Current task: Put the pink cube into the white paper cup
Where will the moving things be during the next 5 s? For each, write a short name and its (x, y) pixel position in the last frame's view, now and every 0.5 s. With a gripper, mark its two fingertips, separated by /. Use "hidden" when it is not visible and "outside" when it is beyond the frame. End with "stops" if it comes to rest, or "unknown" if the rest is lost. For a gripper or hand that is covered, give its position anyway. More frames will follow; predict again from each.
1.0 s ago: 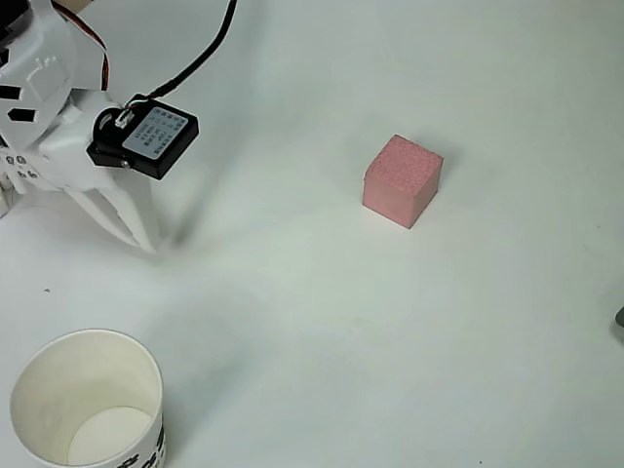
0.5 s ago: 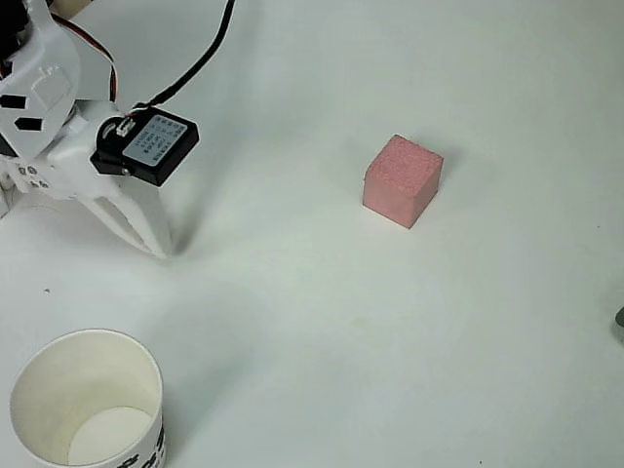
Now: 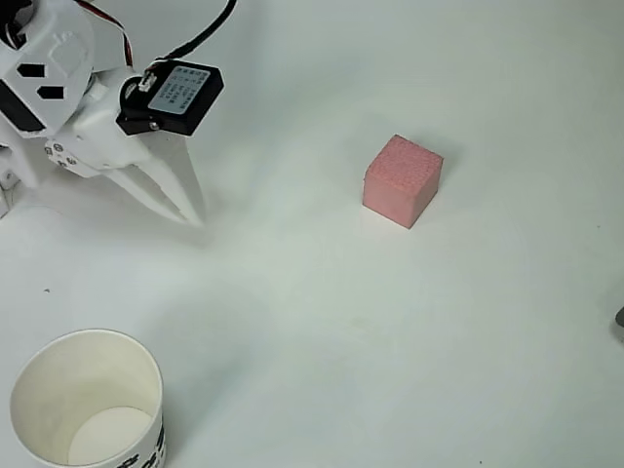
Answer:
pink foam cube: (403, 181) (403, 181) (403, 181) (403, 181) (403, 181) (409, 181) (402, 181) (349, 187) (296, 200) (218, 238) (141, 275)
white robot gripper: (204, 225)/(196, 225) (338, 192)/(325, 187) (382, 171)/(335, 174) (422, 153)/(345, 155) (443, 167)/(353, 164) (448, 183)/(369, 179) (437, 186)/(369, 181) (385, 194)/(315, 183) (333, 211)/(256, 192) (254, 251)/(177, 226) (175, 291)/(98, 260)

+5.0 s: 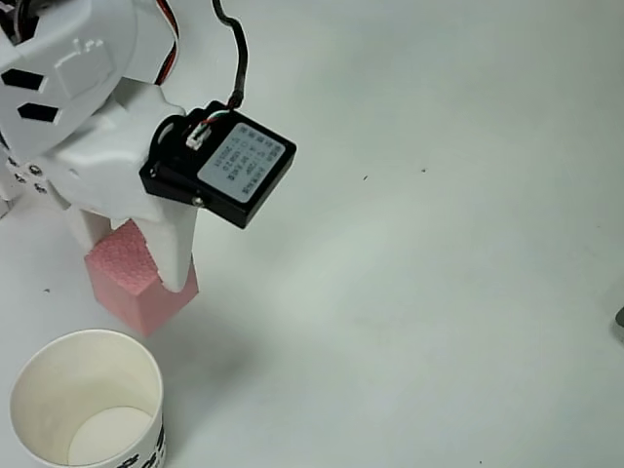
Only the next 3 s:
pink foam cube: (141, 275) (106, 312) (87, 344) (85, 360) (82, 390) (78, 420) (75, 445)
white paper cup: (89, 408) (87, 410) (75, 422) (61, 432) stops
white robot gripper: (175, 291)/(98, 260) (137, 327)/(62, 291) (118, 359)/(44, 320) (115, 371)/(37, 329) (101, 380)/(24, 331) (87, 388)/(11, 333) (76, 395)/(0, 334)

